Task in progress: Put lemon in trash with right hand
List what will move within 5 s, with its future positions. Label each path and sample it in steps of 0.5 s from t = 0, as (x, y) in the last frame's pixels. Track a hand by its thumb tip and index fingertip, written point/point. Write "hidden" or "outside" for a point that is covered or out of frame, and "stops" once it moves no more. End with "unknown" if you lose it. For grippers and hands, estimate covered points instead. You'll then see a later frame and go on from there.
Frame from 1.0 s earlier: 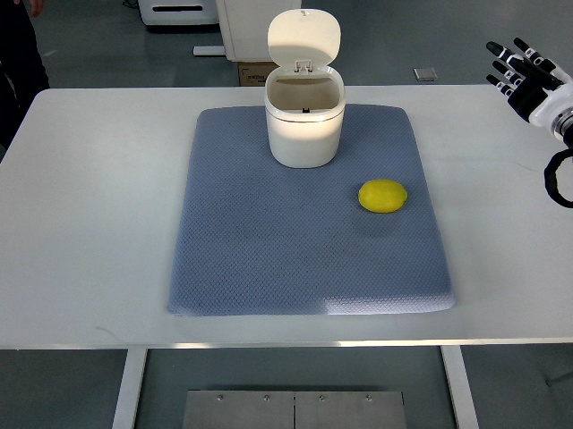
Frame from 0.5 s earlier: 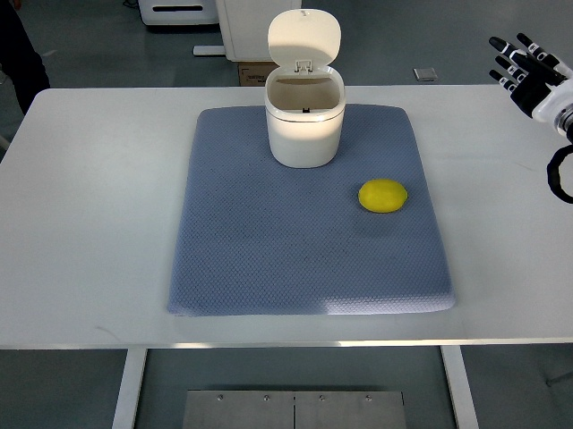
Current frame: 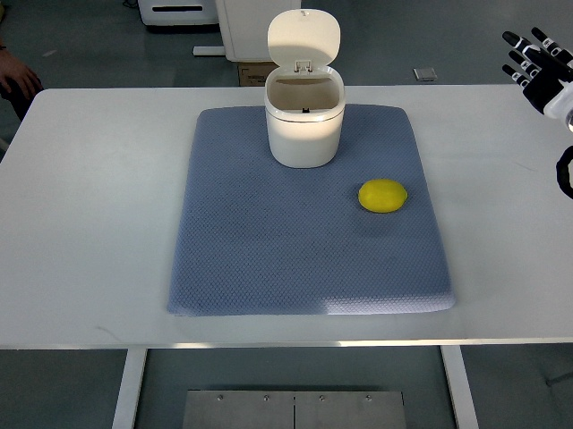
yellow lemon: (383, 196) (383, 196) (383, 196) (383, 196) (383, 196) (383, 196) (383, 196) (383, 196) (383, 197) (381, 193) (416, 153)
black and white robot hand: (505, 35)/(534, 30) (511, 6)/(541, 0) (525, 17)/(559, 6) (486, 69)/(508, 13) (458, 146)/(464, 74) (416, 195)/(409, 119) (389, 212)/(374, 144) (387, 216)/(370, 164) (387, 215)/(370, 179) (382, 210)/(370, 175) (416, 170)/(406, 133)

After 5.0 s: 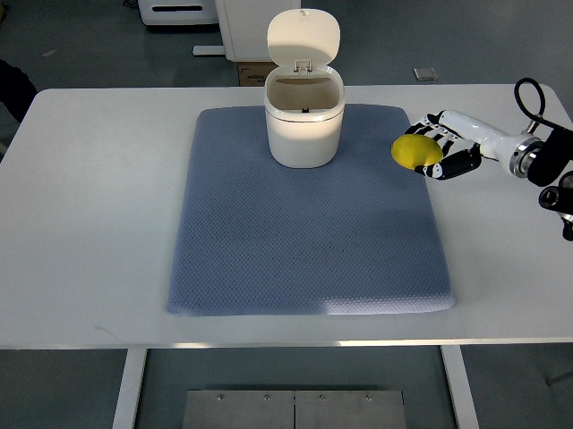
yellow lemon: (417, 152) (411, 112) (404, 71) (337, 74) (300, 74) (308, 73) hidden hidden hidden hidden hidden
black and white robot hand: (416, 169)/(406, 132) (410, 129)/(401, 91) (403, 89)/(395, 51) (337, 91)/(328, 53) (298, 91)/(290, 54) (306, 92)/(297, 50) (308, 93)/(296, 43) (337, 87)/(324, 27) (422, 90)/(429, 11) (466, 114)/(499, 66) (475, 132)/(516, 107)

